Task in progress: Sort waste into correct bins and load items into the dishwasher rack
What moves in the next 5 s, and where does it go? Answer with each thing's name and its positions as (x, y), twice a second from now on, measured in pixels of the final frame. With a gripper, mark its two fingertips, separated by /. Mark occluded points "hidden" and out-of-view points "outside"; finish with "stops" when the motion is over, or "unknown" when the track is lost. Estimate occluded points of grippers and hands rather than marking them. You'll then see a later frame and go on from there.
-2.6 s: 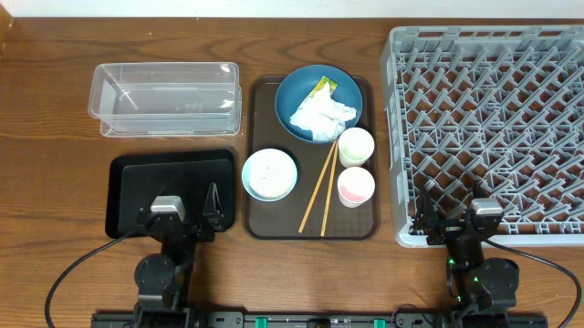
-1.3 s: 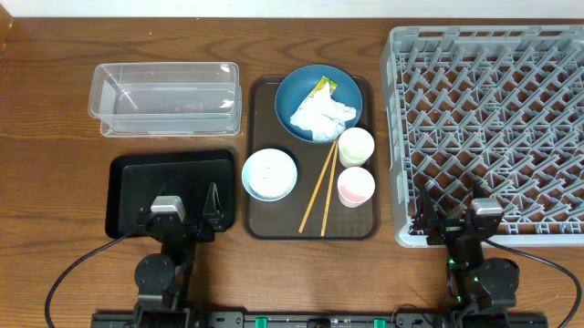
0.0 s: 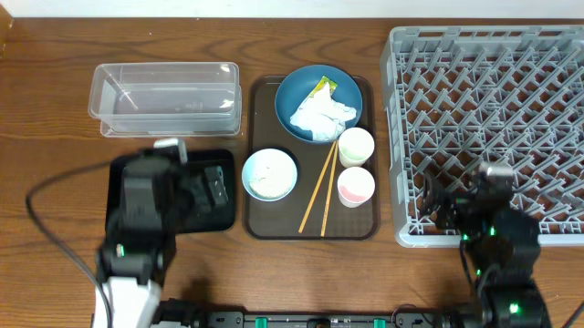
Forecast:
crumpled white napkin: (322, 114) (322, 114) (322, 114) (322, 114) (324, 114) (325, 113) (307, 111) (261, 108) (216, 105) (207, 105) (207, 105)
robot's left gripper: (173, 180)/(218, 170) (171, 181)/(218, 169) (200, 122)/(246, 120) (273, 84)/(313, 94) (297, 110)/(326, 120) (309, 119)/(310, 120) (284, 80)/(285, 80) (202, 62)/(203, 62) (196, 74)/(221, 73) (275, 82)/(302, 88) (292, 105)/(316, 112)
robot's right gripper: (426, 172)/(476, 174) (422, 158)/(471, 161) (421, 160)/(470, 162) (421, 160)/(470, 163) (420, 164)/(469, 167) stops

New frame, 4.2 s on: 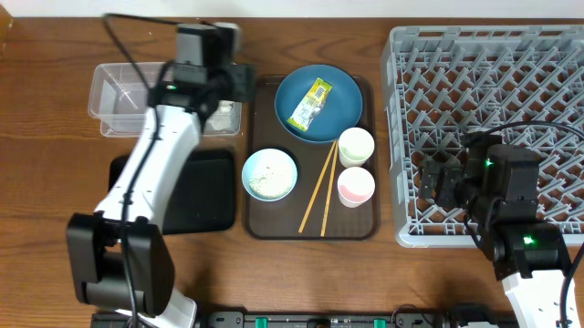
yellow snack wrapper: (310, 104) (310, 104) (309, 104) (299, 96) (240, 66) (173, 102) hidden hidden (178, 101) stops
pink cup: (356, 187) (356, 187) (356, 187) (356, 187) (356, 187) (356, 187) (356, 187) (356, 187) (356, 187) (352, 189) (332, 183)
robot's left gripper: (230, 72)/(256, 74) (288, 92)/(314, 99) (297, 111)/(317, 117) (304, 119)/(304, 119) (228, 79)/(229, 79) (170, 93)/(172, 91) (165, 106)/(185, 76) (232, 126)/(271, 117) (301, 161)/(339, 169) (330, 184)/(344, 188) (321, 190)/(322, 190)
robot's right gripper: (420, 164)/(469, 167) (420, 165)/(469, 169) (420, 167)/(469, 170) (420, 167)/(469, 170) (420, 167)/(469, 170) (420, 167)/(469, 170) (420, 166)/(469, 169) (421, 166)/(470, 169) (433, 170)/(484, 176) stops

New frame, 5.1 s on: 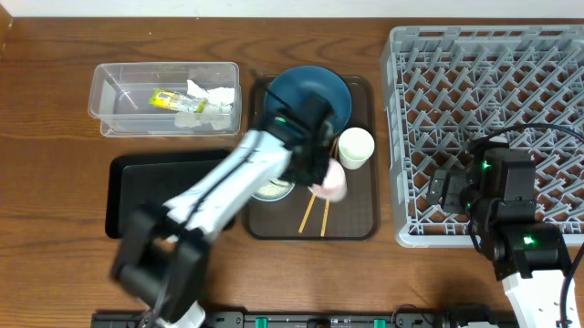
pink cup: (327, 180) (328, 120) (349, 136) (354, 140) (358, 143) (360, 144) (361, 142) (386, 137) (483, 123) (567, 146) (581, 164)
robot's left gripper: (313, 180)/(314, 180) (315, 123)/(316, 123) (338, 139)/(338, 139) (350, 149)/(351, 149) (353, 148)/(353, 148) (352, 148)/(352, 148) (342, 151)/(353, 145) (254, 151)/(281, 142) (221, 136)/(251, 128) stops
robot's right gripper: (434, 173)/(485, 179) (384, 176)/(423, 164) (358, 175)/(376, 144) (358, 171)/(365, 129) (359, 174)/(363, 134) (359, 166)/(363, 136) (359, 161)/(365, 136) (379, 153)/(396, 144) (473, 127)/(504, 129) (570, 154)/outside outside

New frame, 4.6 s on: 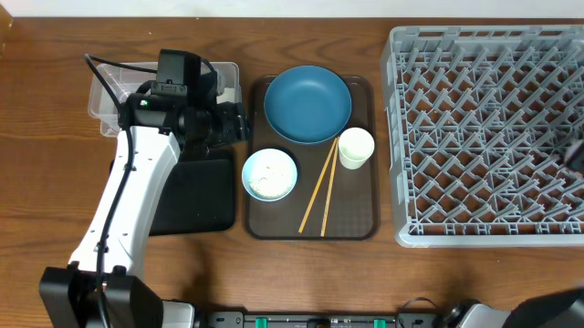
pink cup: (582, 153) (580, 167) (578, 181) (577, 190) (577, 190) (577, 190) (577, 190) hidden (577, 190) stops
pale green cup: (356, 147) (356, 147) (356, 147) (356, 147) (356, 147) (346, 159) (325, 144) (334, 113) (352, 127) (361, 134) (362, 136)
robot's left gripper: (219, 136)/(250, 128) (219, 136)/(250, 128) (219, 136)/(250, 127) (268, 116)/(299, 115) (320, 134)/(348, 139) (328, 163)/(335, 165) (308, 142)/(309, 142) (322, 119)/(323, 118) (342, 133)/(343, 132) (350, 140)/(351, 140) (350, 141)/(352, 139)
robot's right gripper: (582, 157)/outside outside (568, 155)/outside (529, 116)/(570, 142) (490, 113)/(533, 130) (492, 115)/(537, 133) (484, 125)/(528, 138) (421, 145)/(446, 136) (367, 162)/(375, 131) (362, 155)/(361, 124) (363, 153)/(361, 128)

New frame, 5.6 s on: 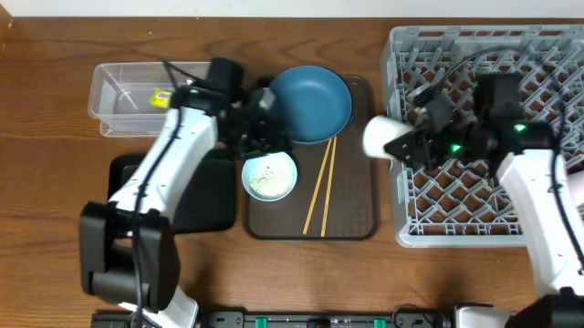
pale green cup: (390, 138) (506, 116) (568, 151) (562, 154) (556, 157) (551, 159) stops
light blue bowl: (269, 175) (269, 175) (269, 175) (269, 175) (269, 175) (269, 175) (270, 175) (270, 175) (262, 173) (232, 165) (209, 165)
white rice: (269, 180) (269, 180) (269, 180) (269, 180) (269, 180) (269, 180) (270, 181) (271, 181) (262, 179) (229, 170) (199, 183)
robot's left gripper: (261, 152)/(284, 146) (207, 139)/(234, 133) (204, 139)/(233, 134) (204, 139)/(233, 134) (205, 140)/(235, 135) (246, 151)/(276, 150) (279, 169)/(307, 171) (297, 182)/(304, 183) (293, 180)/(294, 180) (251, 154)/(252, 153) (222, 157)/(223, 157)
robot's right gripper: (393, 143)/(412, 133) (510, 122)/(542, 127) (561, 147)/outside (543, 155)/(575, 170) (538, 131)/(575, 151) (479, 111)/(519, 123) (463, 113)/(505, 121) (464, 113)/(506, 121) (465, 114)/(507, 121) (467, 115)/(512, 122) (468, 115)/(513, 123)

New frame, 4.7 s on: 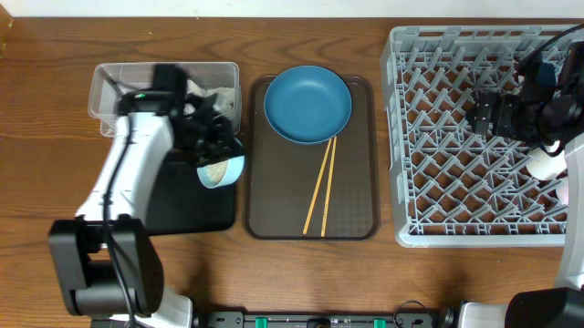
light blue bowl: (220, 162) (202, 168) (194, 160) (193, 162) (197, 160) (202, 158) (213, 158) (250, 167) (288, 176) (310, 181) (310, 181)
white rice: (215, 167) (188, 193) (191, 200) stops
robot's left gripper: (242, 154)/(242, 153) (210, 155)/(210, 154) (194, 145)/(193, 145) (194, 148)/(193, 147) (192, 143)/(192, 142) (191, 142)/(191, 142) (234, 151)/(234, 151) (308, 181)/(310, 182) (330, 185)/(337, 187) (249, 162)/(267, 158) (190, 178)/(212, 166)
robot's right gripper: (468, 115)/(513, 122) (468, 115)/(513, 123) (468, 115)/(513, 123) (468, 116)/(513, 124) (468, 117)/(513, 124) (468, 117)/(513, 125) (468, 117)/(513, 125) (468, 118)/(513, 126) (467, 118)/(513, 126) (439, 97)/(481, 98) (340, 95)/(377, 83)

